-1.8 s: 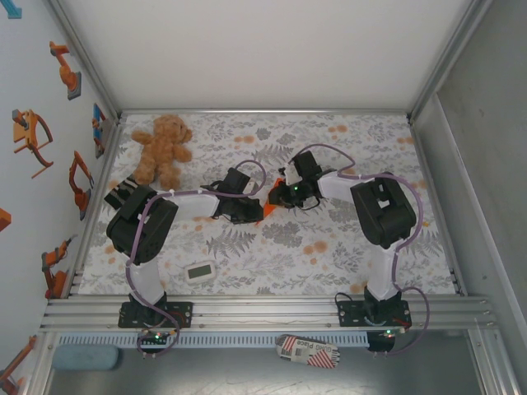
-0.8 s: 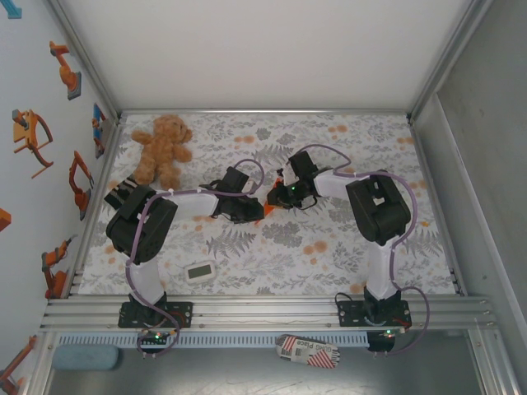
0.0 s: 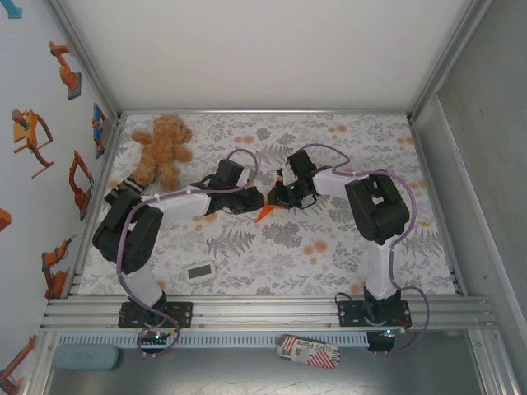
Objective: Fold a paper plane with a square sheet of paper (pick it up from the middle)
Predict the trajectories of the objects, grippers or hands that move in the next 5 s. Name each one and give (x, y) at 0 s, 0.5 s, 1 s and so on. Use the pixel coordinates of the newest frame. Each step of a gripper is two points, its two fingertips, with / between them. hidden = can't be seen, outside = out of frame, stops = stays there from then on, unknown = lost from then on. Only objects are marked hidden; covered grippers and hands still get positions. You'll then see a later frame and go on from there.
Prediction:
robot's left gripper: (263, 205)/(265, 204) (267, 214)/(267, 214) (266, 214)/(267, 214) (266, 215)/(266, 215) (265, 215)/(265, 215) (253, 226)/(254, 226) (265, 209)/(267, 208) stops

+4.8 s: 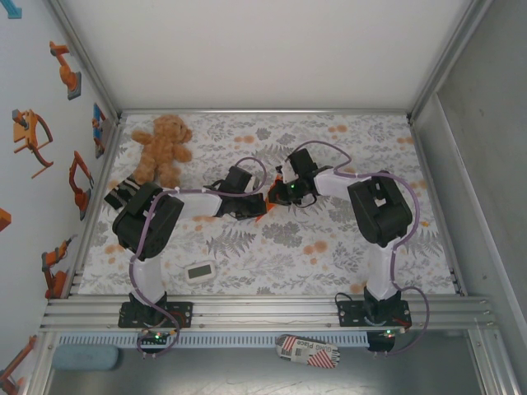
robot's right gripper: (268, 201)/(268, 201) (269, 202)/(269, 202) (277, 193)/(277, 193) (278, 198)/(278, 198) (277, 198)/(277, 198) (280, 191)/(280, 191) (282, 191)/(282, 191) (294, 175)/(294, 175) (278, 196)/(278, 196) (285, 193)/(285, 193) (304, 169)/(304, 169)

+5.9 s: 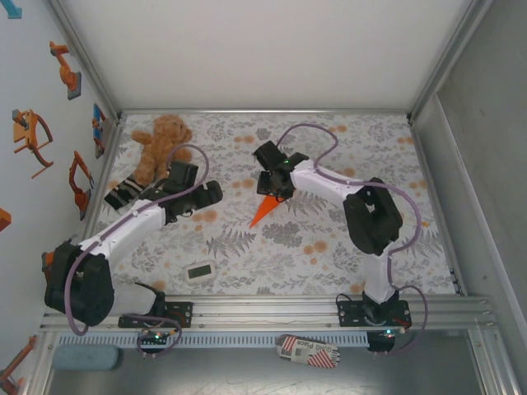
orange paper plane: (271, 201) (271, 201) (275, 202) (269, 199) (240, 187) (237, 199) (238, 198) stops
robot's left gripper: (189, 200)/(216, 192) (186, 204)/(212, 198) (187, 206)/(214, 200) (187, 206)/(213, 199) (187, 204)/(209, 192) (202, 207)/(216, 196) (221, 201)/(227, 196) (230, 199)/(232, 198) stops
robot's right gripper: (264, 189)/(278, 192) (269, 195)/(281, 197) (275, 196)/(280, 197) (280, 192)/(280, 192) (246, 180)/(246, 180) (246, 192)/(246, 192) (248, 190)/(248, 190) (248, 190)/(248, 190) (251, 195)/(252, 195) (252, 196)/(256, 198) (250, 191)/(257, 192)

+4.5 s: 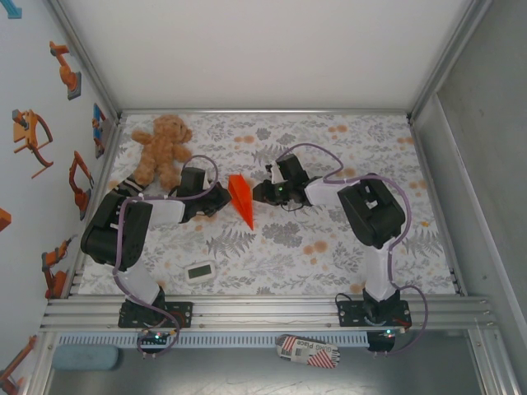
orange paper plane: (241, 197) (242, 197) (242, 197) (245, 194) (248, 195) stops
robot's left gripper: (232, 198)/(232, 198) (232, 198)/(232, 197) (232, 198)/(232, 198) (230, 193)/(230, 193) (229, 197)/(229, 196) (228, 199)/(234, 195) (243, 206)/(250, 203) (245, 207)/(252, 204) (249, 207)/(259, 205) stops
robot's right gripper: (252, 196)/(256, 198) (250, 191)/(257, 192) (251, 195)/(251, 195) (260, 194)/(260, 194) (263, 196)/(263, 196) (262, 195)/(262, 195) (262, 196)/(262, 196) (261, 195)/(261, 195) (258, 191)/(258, 191) stops

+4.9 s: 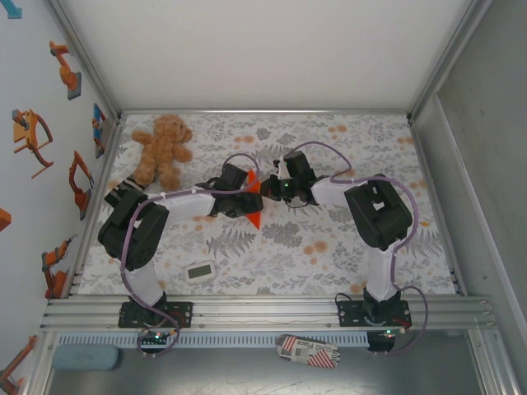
orange paper plane: (252, 196) (252, 197) (252, 196) (251, 183) (251, 178) (251, 178) (252, 175) (254, 170) stops
robot's left gripper: (248, 209)/(261, 207) (248, 210)/(255, 209) (253, 207)/(253, 207) (250, 189)/(250, 189) (251, 183)/(252, 184) (249, 189)/(253, 189) (250, 187)/(256, 187) (250, 180)/(258, 181) (250, 178)/(259, 178) (248, 171)/(261, 170) (194, 168)/(225, 164)
robot's right gripper: (258, 191)/(259, 191) (258, 191)/(259, 191) (259, 192)/(261, 193) (281, 174)/(294, 177) (297, 180)/(311, 185) (296, 184)/(310, 188) (295, 184)/(309, 189) (295, 184)/(309, 189) (295, 184)/(309, 189) (295, 183)/(309, 189) (330, 157)/(359, 165)

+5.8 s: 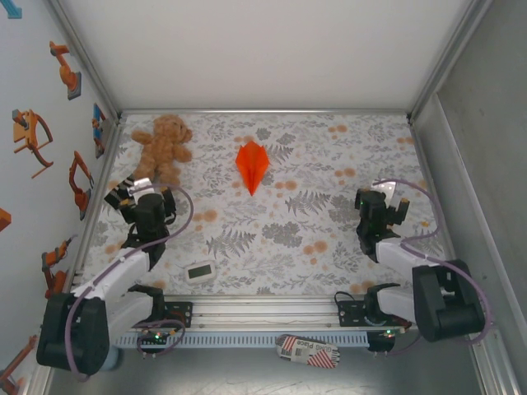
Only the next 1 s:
robot's left gripper: (129, 198)/(160, 190) (143, 190)/(171, 187) (148, 182)/(175, 181)
robot's right gripper: (370, 191)/(400, 200) (362, 184)/(391, 190) (360, 181)/(388, 186)

